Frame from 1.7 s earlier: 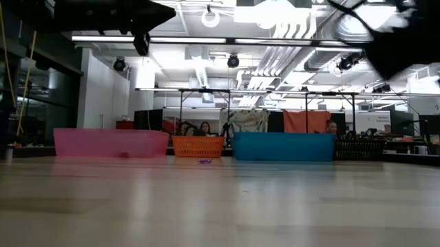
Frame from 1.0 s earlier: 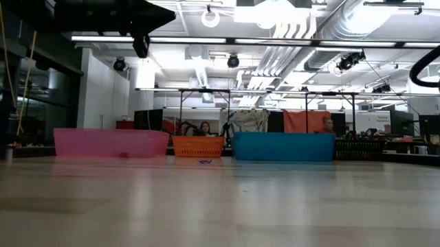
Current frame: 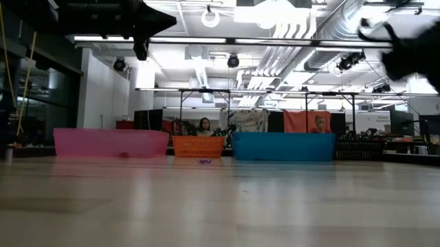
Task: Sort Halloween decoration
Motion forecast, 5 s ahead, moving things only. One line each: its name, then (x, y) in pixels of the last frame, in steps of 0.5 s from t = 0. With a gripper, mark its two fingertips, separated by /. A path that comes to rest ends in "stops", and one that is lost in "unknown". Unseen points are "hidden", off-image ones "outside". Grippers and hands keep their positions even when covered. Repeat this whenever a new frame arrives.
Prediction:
small dark decoration: hidden (243, 57) (234, 36) (228, 21) (210, 51) (202, 81) (200, 112) hidden hidden hidden hidden
robot's left gripper: (177, 23)/(177, 23) (177, 14)/(177, 14) (178, 17)/(178, 17) (178, 21)/(178, 21) (178, 23)/(178, 23) (177, 13)/(177, 13) (177, 14)/(177, 14) (177, 14)/(177, 14) (177, 14)/(177, 14) (177, 16)/(177, 16) (177, 19)/(177, 19)
robot's right gripper: outside (291, 95)/(291, 95) (228, 23)/(228, 23) (226, 25)/(226, 25) (220, 42)/(220, 42) (204, 110)/(204, 110) (195, 123)/(195, 123) (197, 124)/(201, 127) (197, 112)/(207, 120) (224, 79)/(230, 85) (257, 36)/(257, 52)

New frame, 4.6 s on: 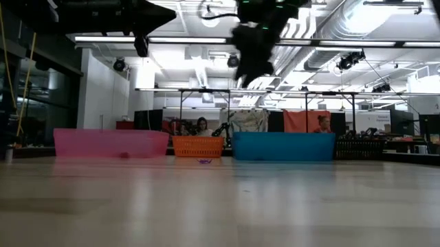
purple toy spider: (205, 161) (205, 161) (205, 161) (205, 161) (204, 157) (204, 153) (195, 111) (175, 13) (165, 7) stops
robot's left gripper: (177, 16)/(177, 16) (177, 20)/(177, 20) (178, 23)/(178, 23) (198, 96)/(200, 92) (205, 148)/(210, 147) (203, 171)/(206, 171) (208, 106)/(208, 106) (179, 17)/(179, 17) (167, 7)/(167, 7) stops
robot's right gripper: (235, 80)/(241, 87) (258, 28)/(256, 43) (259, 29)/(258, 45) (256, 22)/(255, 38) (255, 24)/(255, 40) (255, 27)/(256, 43) stops

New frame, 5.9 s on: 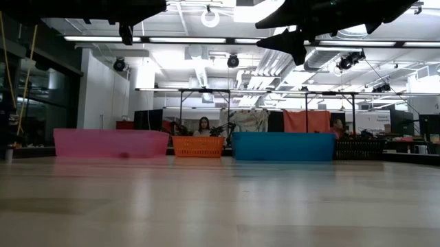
purple toy spider: (165, 7) (165, 7) (169, 21) (183, 83) (195, 133) hidden hidden hidden hidden hidden hidden
robot's left gripper: (167, 7)/(167, 7) (167, 7)/(167, 7) (171, 21)/(171, 21) (193, 97)/(193, 97) (196, 136)/(196, 136) (194, 139)/(197, 138) (192, 98)/(199, 94) (179, 5)/(179, 4) (169, 1)/(169, 1) (169, 7)/(169, 7) (170, 9)/(170, 9)
robot's right gripper: (255, 28)/(256, 45) (255, 28)/(256, 45) (255, 28)/(256, 45) (255, 28)/(256, 45) (255, 29)/(257, 45) (255, 29)/(257, 46) (255, 29)/(257, 45) (255, 27)/(256, 43) (255, 20)/(256, 39) outside outside

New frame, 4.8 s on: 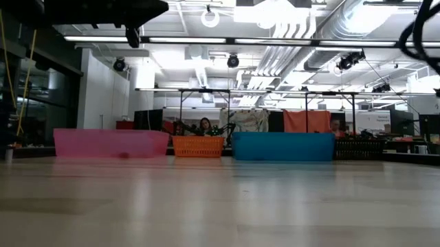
black toy spider: hidden hidden (415, 104) (318, 80) (274, 51) (254, 35) (236, 64) (213, 103) hidden hidden hidden
robot's left gripper: (170, 8)/(170, 8) (170, 9)/(170, 9) (170, 9)/(170, 9) (170, 9)/(170, 9) (171, 10)/(171, 10) (171, 16)/(171, 16) (171, 16)/(171, 16) (171, 16)/(171, 16) (171, 16)/(171, 16) (171, 18)/(171, 18) (172, 27)/(172, 27)
robot's right gripper: outside outside outside (325, 93)/(325, 93) (258, 35)/(258, 35) (257, 33)/(257, 33) (234, 57)/(234, 57) (209, 117)/(209, 117) (203, 123)/(207, 125) (206, 108)/(213, 113) (259, 57)/(263, 70)

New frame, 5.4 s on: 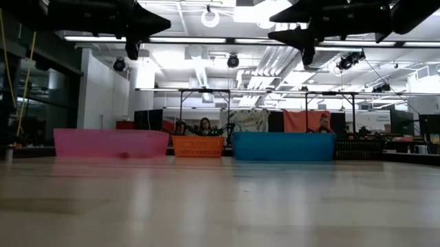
small dark decoration: hidden hidden hidden hidden hidden hidden hidden hidden (232, 15) (212, 80) (201, 123)
robot's left gripper: (172, 26)/(172, 26) (172, 26)/(172, 26) (171, 35)/(171, 35) (170, 36)/(170, 36) (170, 36)/(170, 36) (171, 31)/(171, 31) (171, 28)/(171, 28) stops
robot's right gripper: (268, 22)/(267, 36) (282, 38)/(282, 58) outside outside outside outside (292, 108)/(292, 108) (231, 24)/(231, 24) (229, 24)/(229, 24) (209, 84)/(209, 84) (204, 128)/(204, 128)

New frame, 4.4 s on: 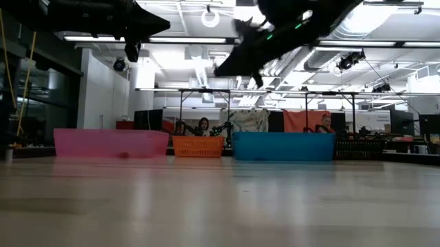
small dark decoration: (215, 69) (201, 123) hidden hidden hidden hidden hidden hidden hidden hidden hidden
robot's left gripper: (171, 27)/(171, 27) (171, 26)/(171, 26) (171, 26)/(171, 26) (171, 31)/(171, 31) (171, 27)/(171, 27) (171, 22)/(171, 22) (169, 16)/(169, 16) (139, 17)/(139, 17) (125, 37)/(125, 37) (123, 65)/(123, 65) (121, 72)/(121, 72)
robot's right gripper: (216, 74)/(216, 74) (202, 123)/(202, 123) (195, 122)/(204, 128) (233, 100)/(241, 106) (276, 28)/(277, 45) outside/(274, 3) (277, 3)/(277, 4) (278, 7)/(278, 7) (281, 1)/(281, 1) (315, 6)/(315, 6) (332, 44)/(332, 44)

